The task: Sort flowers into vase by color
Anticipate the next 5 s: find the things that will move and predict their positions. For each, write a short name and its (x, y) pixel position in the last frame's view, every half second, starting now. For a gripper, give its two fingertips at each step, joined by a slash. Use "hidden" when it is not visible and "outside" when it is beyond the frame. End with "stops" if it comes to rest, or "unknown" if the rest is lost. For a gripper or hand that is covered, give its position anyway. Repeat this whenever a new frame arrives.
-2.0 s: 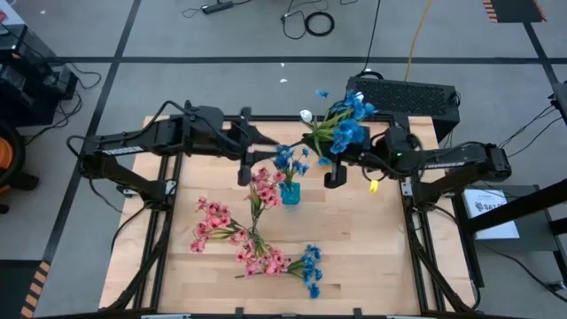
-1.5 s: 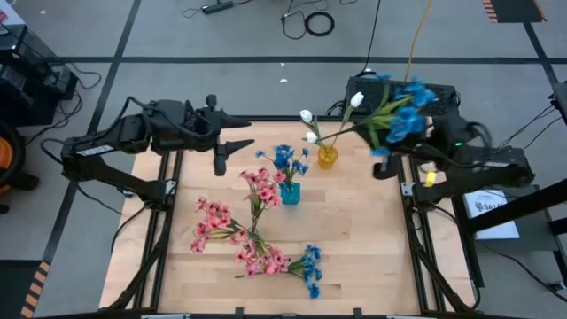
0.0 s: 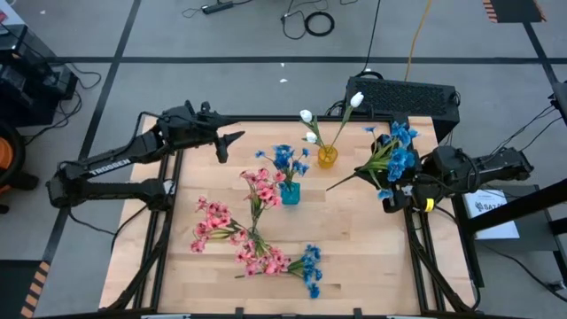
blue flower bunch: (383, 162) (383, 162) (383, 162) (383, 162) (383, 162) (383, 162) (383, 161) (383, 161) (374, 163) (357, 168) (342, 173)
robot's left gripper: (239, 120)/(244, 132) (242, 138)/(245, 147) (245, 156)/(245, 166) (254, 164)/(255, 174) (266, 164)/(266, 173) (274, 167)/(272, 180) (276, 165)/(275, 179) (279, 169)/(278, 182) (284, 167)/(283, 179) (283, 166)/(283, 170) (283, 166)/(283, 166)
robot's right gripper: (356, 171)/(355, 170) (355, 171)/(355, 170) (355, 171)/(355, 170) (356, 171)/(355, 170) (356, 171)/(355, 170) (355, 171)/(355, 170) (355, 171)/(355, 170) (355, 170)/(355, 169) (352, 170)/(352, 169) (330, 174)/(330, 173) (318, 177)/(318, 177)

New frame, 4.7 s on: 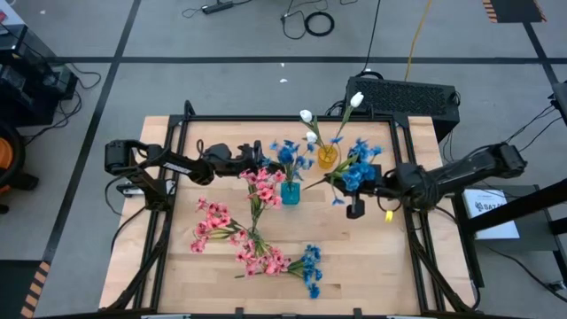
blue flower bunch: (350, 170) (337, 175) (326, 181) (320, 182) (319, 180) (318, 176) (315, 179) (321, 175) (330, 171) (311, 176) (300, 183)
robot's left gripper: (283, 167)/(283, 169) (282, 165)/(282, 165) (282, 164)/(282, 164) (280, 159)/(280, 160) stops
robot's right gripper: (325, 176)/(325, 175) (314, 180)/(314, 179) (305, 186)/(305, 185) (302, 185)/(302, 184) (301, 181)/(301, 180) (300, 182)/(301, 178) (299, 186)/(302, 174) (308, 183)/(312, 166) (319, 179)/(321, 163) (306, 186)/(310, 166) (315, 194)/(319, 173)

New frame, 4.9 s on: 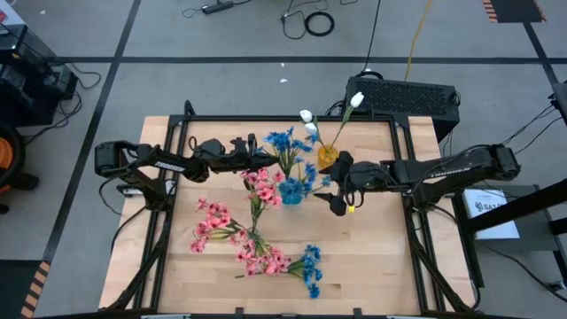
blue flower bunch: (285, 152) (287, 156) (289, 161) stops
blue flower bunch: (298, 270) (298, 270) (298, 270) (298, 270) (298, 270) (298, 270) (298, 270) (298, 270) (298, 270) (298, 270) (312, 268)
robot's left gripper: (279, 159)/(279, 160) (279, 161)/(279, 161) (279, 165)/(279, 169) (270, 173)/(268, 184) (240, 169)/(241, 179) (227, 173)/(229, 183) (225, 167)/(229, 177) stops
robot's right gripper: (314, 194)/(318, 173) (333, 201)/(335, 179) (332, 224)/(336, 202) (333, 231)/(336, 207) (334, 232)/(336, 208) (331, 245)/(332, 220) (307, 290)/(306, 264) (286, 287)/(285, 263) (290, 278)/(289, 257) (294, 271)/(294, 262) (303, 270)/(303, 269)

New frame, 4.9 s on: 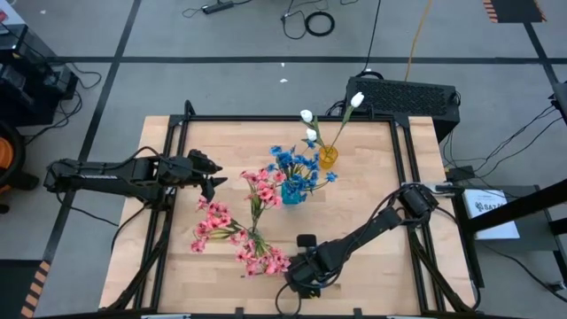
blue flower bunch: (301, 269) (355, 262) (392, 251) (381, 220) (347, 183) (337, 161) (323, 150) (315, 144) (314, 143) (312, 138) (310, 125)
robot's left gripper: (222, 169)/(227, 178) (219, 162)/(224, 172) (211, 141)/(216, 153) (223, 124)/(228, 139) (235, 130)/(237, 147) (258, 137)/(258, 155) (275, 128)/(274, 144) (264, 118)/(263, 134) (265, 121)/(264, 130) (264, 124)/(264, 127) (259, 127)/(259, 128)
robot's right gripper: (299, 269)/(299, 267) (347, 273)/(347, 272) (396, 250)/(396, 250) (376, 219)/(376, 219) (345, 184)/(345, 184) (337, 163)/(337, 163) (320, 152)/(320, 152) (312, 144)/(312, 144) (309, 143)/(309, 142) (309, 142)/(309, 142) (313, 142)/(316, 125)

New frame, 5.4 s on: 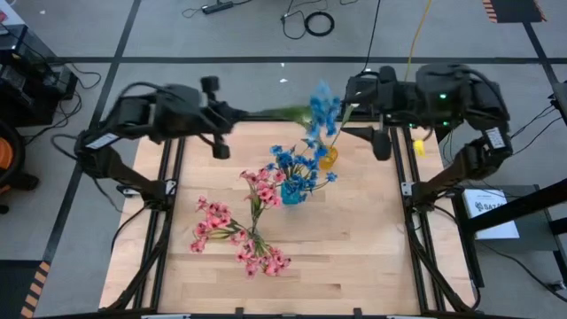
blue flower bunch: (307, 115) (307, 96) (325, 117) (327, 129) (330, 142) (330, 144) (330, 143) (377, 132) (371, 167) (361, 183) (349, 202)
robot's left gripper: (249, 114)/(249, 114) (249, 107)/(249, 108) (267, 129)/(267, 130) (273, 138)/(273, 139) (276, 144)/(276, 145) (279, 147)/(278, 148) (278, 148)/(278, 151) (250, 116)/(253, 137) (242, 124)/(247, 142) (243, 125)/(249, 140) (246, 136)/(251, 149)
robot's right gripper: (340, 130)/(343, 104) (301, 142)/(299, 111) (278, 136)/(282, 104) (300, 153)/(299, 121) (295, 154)/(294, 134) (299, 158)/(298, 135) (296, 144)/(296, 142) (332, 132)/(332, 131) (344, 173)/(344, 172) (343, 184)/(343, 183) (327, 205)/(327, 204)

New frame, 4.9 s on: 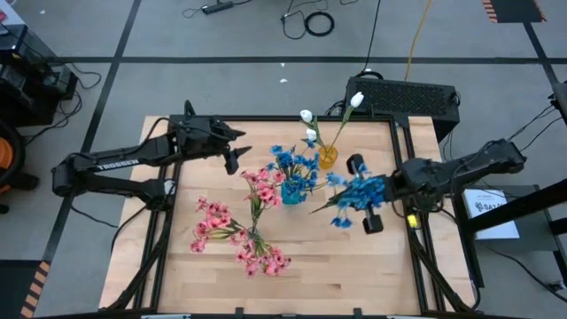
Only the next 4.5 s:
blue flower bunch: (353, 196) (330, 227) (309, 239) (306, 230) (314, 228) (332, 226) (351, 217) (365, 207) (362, 210) (360, 212)
robot's left gripper: (245, 132)/(250, 145) (247, 152)/(251, 164) (247, 162)/(250, 172) (249, 163)/(251, 173) (250, 166)/(253, 177) (253, 165)/(255, 178) (261, 168)/(263, 180) (271, 167)/(273, 179) (279, 164)/(282, 176) (281, 170)/(283, 182)
robot's right gripper: (331, 200)/(331, 199) (313, 225)/(312, 225) (295, 227)/(295, 226) (292, 215)/(292, 215) (299, 223)/(299, 223) (312, 225)/(312, 225) (336, 202)/(336, 202) (344, 200)/(344, 200) (342, 205)/(342, 205) (340, 207)/(340, 207)

